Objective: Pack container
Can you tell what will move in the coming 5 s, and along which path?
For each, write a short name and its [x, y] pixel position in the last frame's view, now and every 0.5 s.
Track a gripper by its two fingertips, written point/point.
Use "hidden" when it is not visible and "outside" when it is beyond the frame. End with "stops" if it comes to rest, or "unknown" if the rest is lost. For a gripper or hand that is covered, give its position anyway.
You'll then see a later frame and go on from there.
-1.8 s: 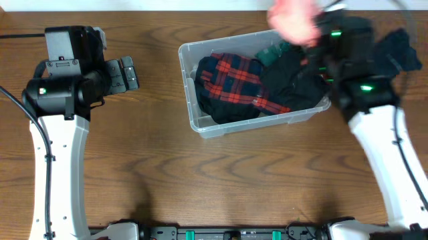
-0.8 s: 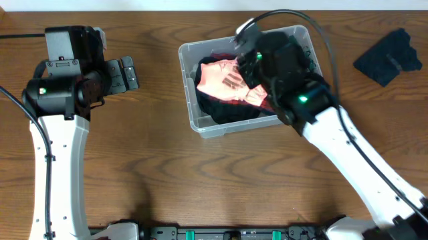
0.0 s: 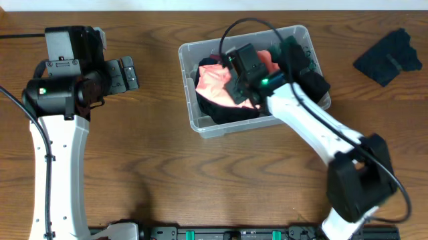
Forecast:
dark navy folded garment: [389, 57] [389, 57] [389, 57] [387, 57] [384, 55] [348, 61] [276, 28] [242, 54] [214, 74] stops
robot's right gripper: [238, 81]/[241, 79] [361, 41]/[386, 49] [386, 82]/[403, 104] [383, 61]/[397, 81] [385, 66]/[385, 66] [349, 54]/[350, 54] [275, 27]/[275, 26] [217, 71]/[217, 71] [212, 63]/[231, 57] [221, 58]/[221, 58] [215, 76]/[215, 76]

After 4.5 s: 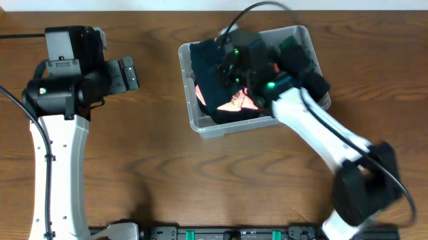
robot's left gripper: [94, 78]/[132, 71] [94, 78]/[132, 71] [95, 73]/[133, 66] [109, 71]/[144, 67] [107, 96]/[144, 93] [104, 135]/[144, 135] [103, 138]/[144, 139] stops
robot's right gripper: [220, 62]/[220, 62] [216, 75]/[216, 74] [298, 42]/[333, 43] [346, 57]/[379, 66] [332, 96]/[364, 105] [333, 127]/[371, 138] [331, 138]/[369, 150] [329, 152]/[366, 161] [315, 132]/[353, 134] stops

